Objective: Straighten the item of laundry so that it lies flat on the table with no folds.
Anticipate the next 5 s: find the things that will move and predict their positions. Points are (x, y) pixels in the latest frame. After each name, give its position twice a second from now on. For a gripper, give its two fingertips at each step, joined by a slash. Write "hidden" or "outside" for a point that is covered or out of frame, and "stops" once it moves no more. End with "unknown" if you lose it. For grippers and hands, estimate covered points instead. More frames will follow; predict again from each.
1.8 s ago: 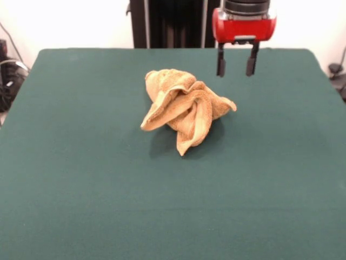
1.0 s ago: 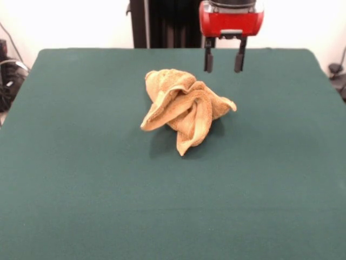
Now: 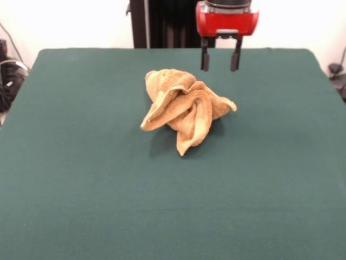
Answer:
gripper: (234, 89)/(213, 89) (210, 76)/(190, 75) (210, 66)/(190, 65) (214, 11)/(191, 8) outside (223, 10)/(199, 8) (243, 25)/(219, 24) (264, 73)/(242, 74) (262, 100)/(242, 101) (228, 108)/(209, 108) (224, 127)/(206, 126)

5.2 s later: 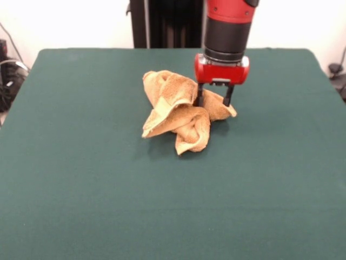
orange towel: (184, 109) (184, 109) (184, 109) (184, 109) (185, 109) (184, 111) (186, 112) (191, 113) (206, 115) (219, 117) (229, 118)
gripper: (224, 130)/(206, 129) (224, 130)/(206, 129) (225, 131)/(206, 129) (224, 131)/(206, 130) (217, 131)/(214, 131) (215, 134)/(215, 134) (223, 143)/(223, 143) (231, 148)/(231, 148) (254, 153)/(254, 153) (273, 153)/(273, 153) (288, 155)/(288, 155)

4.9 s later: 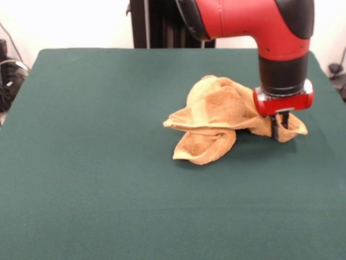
orange towel: (228, 118) (245, 121) (281, 141) (288, 142) (285, 141) (274, 136) (275, 122) (277, 134) (277, 138) stops
gripper: (283, 155)/(283, 155) (308, 156)/(308, 156) outside outside outside/(341, 152) (336, 132)/(316, 133) (334, 89)/(312, 90) outside/(325, 62) outside outside/(331, 53) (273, 49)/(251, 48)

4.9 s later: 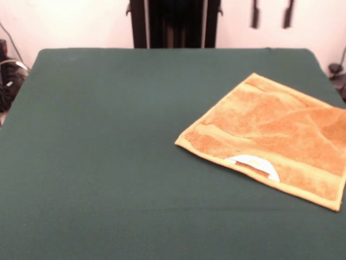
gripper: (284, 50)/(262, 50) (246, 45)/(225, 43) (210, 40)/(189, 37) (162, 55)/(143, 50) (175, 92)/(156, 88) (195, 96)/(177, 93) (198, 84)/(178, 81) (205, 97)/(183, 95) (236, 127)/(215, 125) (227, 142)/(208, 140) (205, 144)/(185, 141)

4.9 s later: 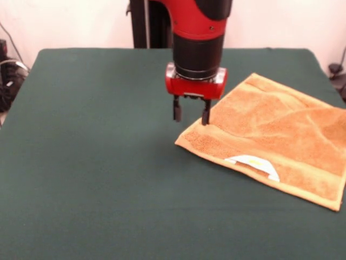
orange towel: (277, 138) (277, 138) (278, 138) (278, 138) (278, 138) (278, 139) (278, 139) (268, 143) (249, 149) (230, 152) (213, 154)
gripper: (209, 142)/(189, 140) (204, 163)/(184, 159) (207, 174)/(187, 170) (207, 175)/(187, 170) (204, 175)/(204, 175) (204, 175)/(204, 175) (204, 175)/(204, 175) (193, 175)/(193, 175) (164, 177)/(164, 177) (146, 177)/(146, 177) (125, 177)/(125, 177)

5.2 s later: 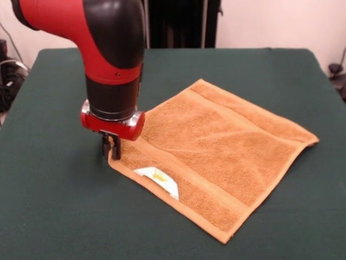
orange towel: (206, 155) (192, 157) (190, 158) stops
gripper: (119, 178)/(119, 178) (104, 183)/(101, 182) (87, 185)/(66, 177) (52, 182)/(30, 174) (80, 156)/(62, 148) (109, 132)/(94, 122) (113, 145)/(97, 135) (109, 151)/(90, 142) (85, 131)/(64, 122) (76, 126)/(55, 117) (82, 128)/(60, 120)

